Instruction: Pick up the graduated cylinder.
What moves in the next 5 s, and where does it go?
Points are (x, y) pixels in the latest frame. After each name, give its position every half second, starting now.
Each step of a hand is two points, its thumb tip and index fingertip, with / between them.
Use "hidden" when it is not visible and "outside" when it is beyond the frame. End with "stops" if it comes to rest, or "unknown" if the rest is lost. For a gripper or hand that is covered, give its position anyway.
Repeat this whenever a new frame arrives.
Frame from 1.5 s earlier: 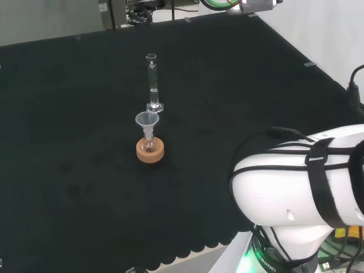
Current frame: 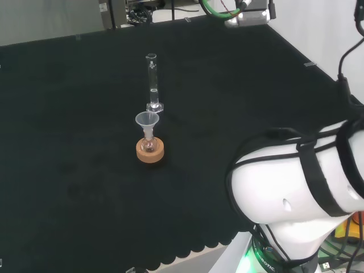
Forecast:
white and black robot hand: outside outside outside (184, 24)/(187, 5) (180, 36)/(182, 15) (176, 64)/(175, 41) (168, 75)/(167, 52) (164, 77)/(162, 55) (161, 79)/(158, 57) (158, 81)/(155, 58) (155, 83)/(151, 60)

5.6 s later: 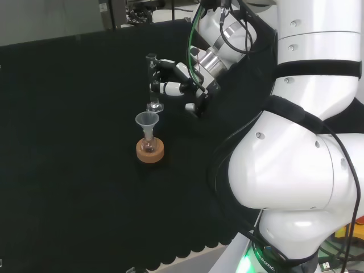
glass graduated cylinder: (153, 84) (153, 84) (153, 84) (153, 84) (153, 84) (153, 84) (153, 84) (154, 83) (155, 81) (162, 74) (174, 71)
white and black robot hand: (151, 86)/(148, 63) (148, 86)/(145, 63) (147, 87)/(145, 64) (147, 87)/(144, 66) (146, 87)/(144, 67) (147, 86)/(144, 70) (147, 86)/(144, 72) (148, 84)/(145, 73) (147, 82)/(146, 71) (153, 75)/(152, 65) (165, 72)/(163, 61)

